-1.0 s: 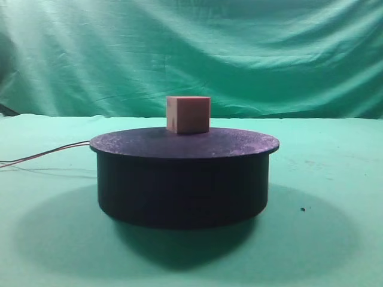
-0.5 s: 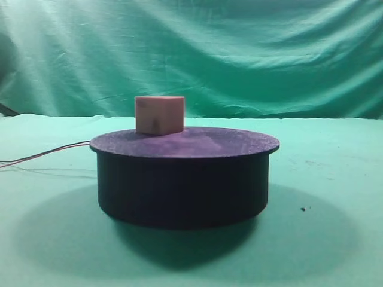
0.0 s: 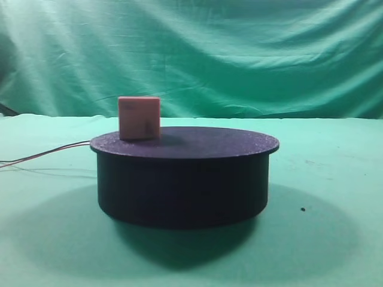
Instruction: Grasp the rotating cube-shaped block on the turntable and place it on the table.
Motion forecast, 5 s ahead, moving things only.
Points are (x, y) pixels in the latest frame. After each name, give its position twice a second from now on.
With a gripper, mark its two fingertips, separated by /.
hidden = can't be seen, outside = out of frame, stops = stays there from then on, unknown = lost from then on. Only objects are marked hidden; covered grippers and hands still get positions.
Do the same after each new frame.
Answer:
pink cube block: (139, 118) (138, 121) (166, 123) (197, 124) (225, 122) (262, 129) (313, 145) (364, 161) (366, 168) (366, 173) (366, 178)
robot gripper: outside outside outside outside (224, 74)/(283, 91) (225, 94)/(294, 116) (296, 132)/(327, 147) (367, 169)/(360, 178) outside outside outside

